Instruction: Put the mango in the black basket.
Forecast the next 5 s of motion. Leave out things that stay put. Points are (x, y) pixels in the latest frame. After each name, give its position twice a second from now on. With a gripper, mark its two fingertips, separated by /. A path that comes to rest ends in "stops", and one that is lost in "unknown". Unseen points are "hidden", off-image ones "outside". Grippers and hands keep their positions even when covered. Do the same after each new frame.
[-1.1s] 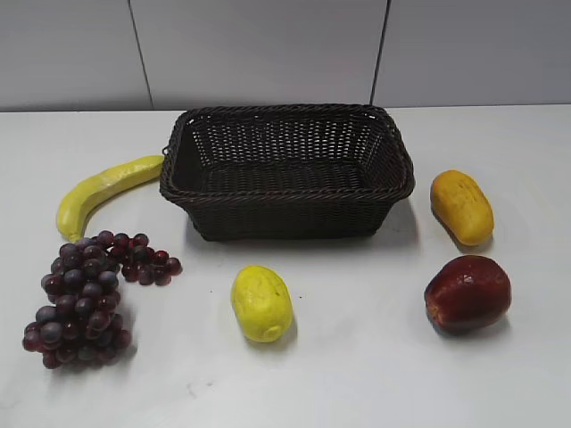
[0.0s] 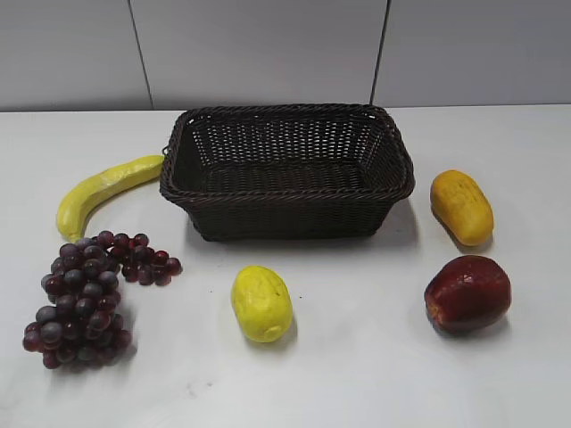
orange-yellow mango: (462, 207) (462, 207) (462, 207) (462, 207) (462, 207) (429, 104) (387, 72) (331, 147) (309, 174) stops
robot's right gripper: outside outside (481, 138)/(536, 139) (443, 192)/(490, 184) (437, 216)/(477, 209) (437, 140)/(477, 133) (319, 44)/(359, 31) (286, 158)/(320, 146) (286, 180)/(324, 167) (372, 23)/(423, 8) outside

